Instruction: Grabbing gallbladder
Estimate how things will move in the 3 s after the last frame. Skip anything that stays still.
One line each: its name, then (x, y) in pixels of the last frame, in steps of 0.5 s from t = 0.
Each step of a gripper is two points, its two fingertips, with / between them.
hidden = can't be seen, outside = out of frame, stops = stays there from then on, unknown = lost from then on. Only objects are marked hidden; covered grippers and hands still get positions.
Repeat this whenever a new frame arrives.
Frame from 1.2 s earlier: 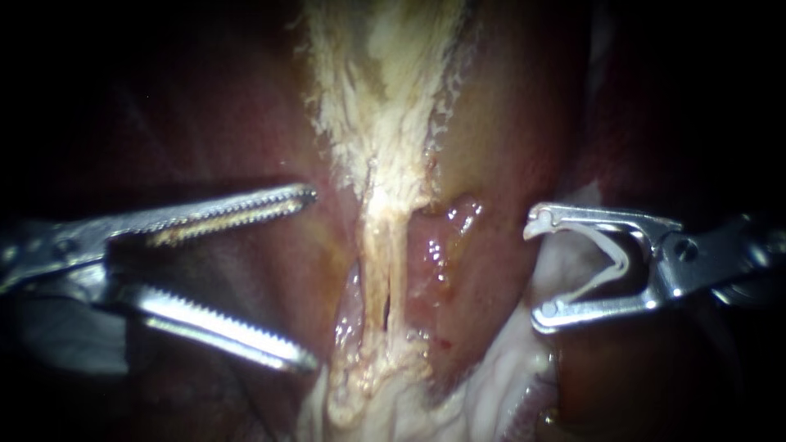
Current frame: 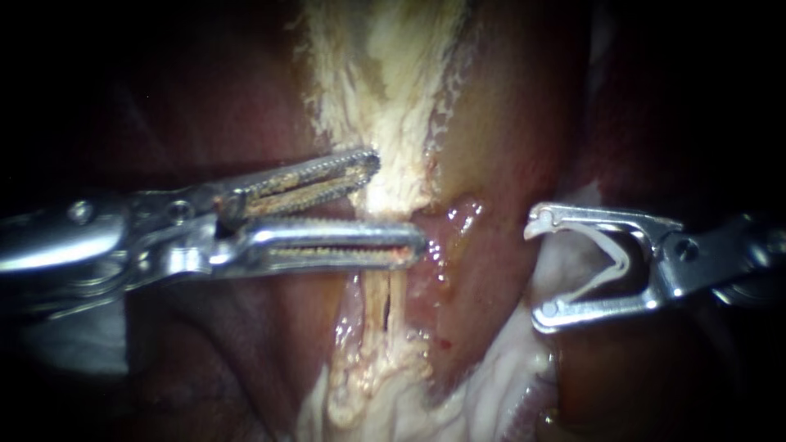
left gripper: (377, 161)/(425, 244) (366, 154)/(413, 231) (355, 148)/(401, 217) (356, 145)/(393, 201) (367, 150)/(384, 183) (355, 160)/(362, 175) (348, 168)/(354, 182)

